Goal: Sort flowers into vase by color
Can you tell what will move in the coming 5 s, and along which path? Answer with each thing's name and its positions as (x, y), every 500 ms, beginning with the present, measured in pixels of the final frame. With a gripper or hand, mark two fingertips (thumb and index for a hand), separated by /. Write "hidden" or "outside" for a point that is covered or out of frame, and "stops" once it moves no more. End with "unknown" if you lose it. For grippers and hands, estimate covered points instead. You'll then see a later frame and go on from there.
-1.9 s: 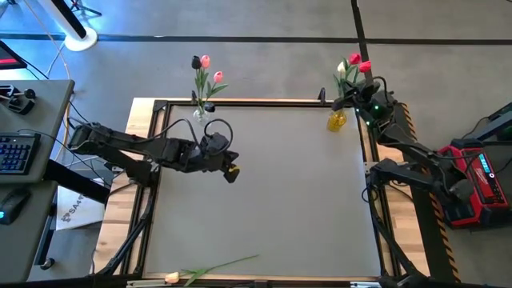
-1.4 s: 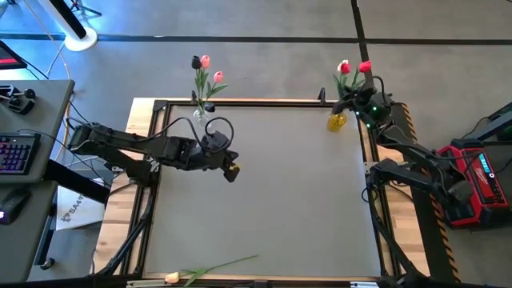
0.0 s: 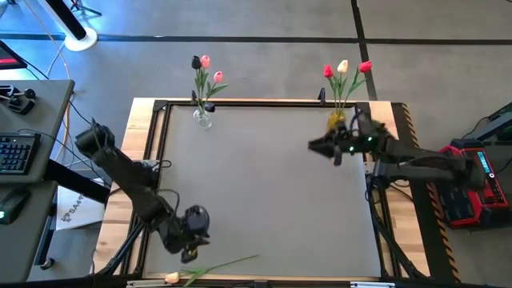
peach tulip: (205, 270) (205, 270) (204, 268) (208, 259) (229, 227) (250, 195) (268, 169) (270, 163) (275, 146) (299, 113) (331, 83)
robot's left gripper: (209, 237)/(209, 242) (210, 264)/(209, 269) (210, 262)/(209, 267) (208, 261)/(208, 261) (233, 220)/(233, 220) (265, 186)/(265, 186) (270, 170)/(270, 170) (276, 162)/(276, 162) (281, 166)/(281, 168) (276, 161)/(276, 163) (264, 156)/(264, 157)
robot's right gripper: (309, 145)/(309, 142) (295, 185)/(296, 181) (292, 202)/(293, 198) (289, 201)/(290, 196) (285, 206)/(285, 203) (277, 195)/(277, 190) (276, 176)/(275, 173) (275, 171)/(275, 170) (275, 162)/(275, 162) (293, 119)/(293, 119) (327, 87)/(327, 87)

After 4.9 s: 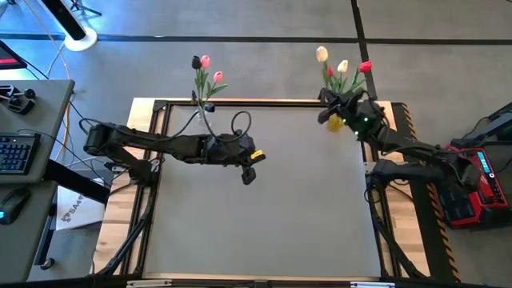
peach tulip: (330, 82) (336, 83) (340, 85) (338, 91) stops
robot's left gripper: (265, 157)/(265, 157) (263, 159)/(263, 159) (262, 148)/(262, 148) (262, 147)/(262, 147) (258, 138)/(258, 139) (235, 130)/(235, 130) (232, 148)/(232, 148) (240, 165)/(240, 166) (237, 154)/(237, 154) (213, 158)/(213, 158) (203, 157)/(203, 157)
robot's right gripper: (323, 90)/(323, 90) (339, 81)/(339, 81) (338, 91)/(338, 91) (341, 89)/(348, 88) (329, 105)/(331, 103) (312, 130)/(312, 130) (302, 146)/(302, 146) (299, 152)/(299, 152) (279, 155)/(279, 155) (296, 153)/(296, 153) (322, 148)/(322, 148)

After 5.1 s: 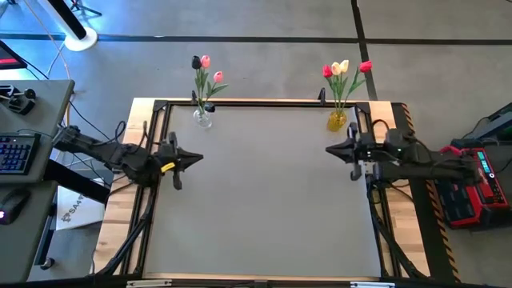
robot's left gripper: (203, 157)/(203, 157) (215, 144)/(215, 144) (201, 132)/(201, 132) (206, 149)/(206, 149) (192, 142)/(192, 142) (200, 153)/(200, 153) (193, 141)/(193, 141) (200, 154)/(200, 154) (195, 148)/(195, 148) (201, 157)/(201, 157) (203, 161)/(203, 161)
robot's right gripper: (325, 149)/(325, 149) (327, 140)/(327, 140) (331, 137)/(331, 137) (326, 152)/(326, 152) (346, 140)/(346, 140) (332, 147)/(332, 147) (336, 144)/(336, 144) (330, 148)/(330, 148) stops

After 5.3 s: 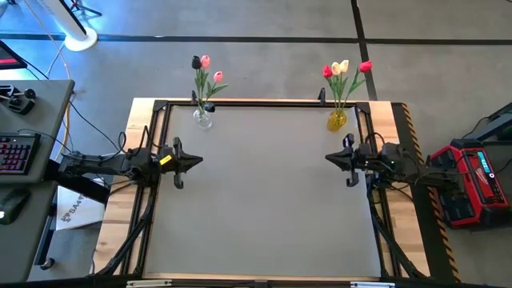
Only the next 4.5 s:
human hand: outside outside outside outside (0, 209)/(16, 198) (0, 208)/(12, 198) (0, 204)/(14, 189) stops

